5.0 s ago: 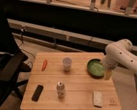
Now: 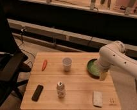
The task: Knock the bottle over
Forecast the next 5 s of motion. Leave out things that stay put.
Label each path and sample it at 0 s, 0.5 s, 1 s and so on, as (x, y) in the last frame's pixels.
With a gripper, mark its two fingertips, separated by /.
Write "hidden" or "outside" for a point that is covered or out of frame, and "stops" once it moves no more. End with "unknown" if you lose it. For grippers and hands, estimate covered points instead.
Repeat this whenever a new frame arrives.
robot's right gripper: (101, 80)/(95, 64) (100, 80)/(94, 64) (99, 79)/(93, 64) (99, 79)/(93, 64) (98, 78)/(93, 65) (88, 75)/(86, 71) (82, 76)/(81, 76) (82, 77)/(81, 76) (80, 77)/(79, 76) (77, 79)/(76, 78) (77, 80)/(77, 79)

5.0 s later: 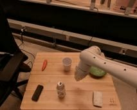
robot's right gripper: (77, 80)/(77, 79) (73, 81)/(73, 80) (72, 83)/(71, 82) (70, 84)/(70, 83) (66, 84)/(66, 83) (66, 84)/(65, 83) (65, 84)/(64, 83) (64, 84)/(63, 83) stops

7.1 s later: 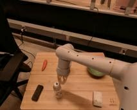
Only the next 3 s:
small white bottle: (58, 90) (58, 90) (58, 90) (58, 90) (57, 90) (51, 92) (48, 92)
robot's right gripper: (63, 84)/(62, 84) (63, 84)/(61, 84) (64, 84)/(63, 84) (65, 87)/(64, 87) (64, 89)/(63, 89) (57, 88)/(56, 88) (55, 88)/(53, 88)

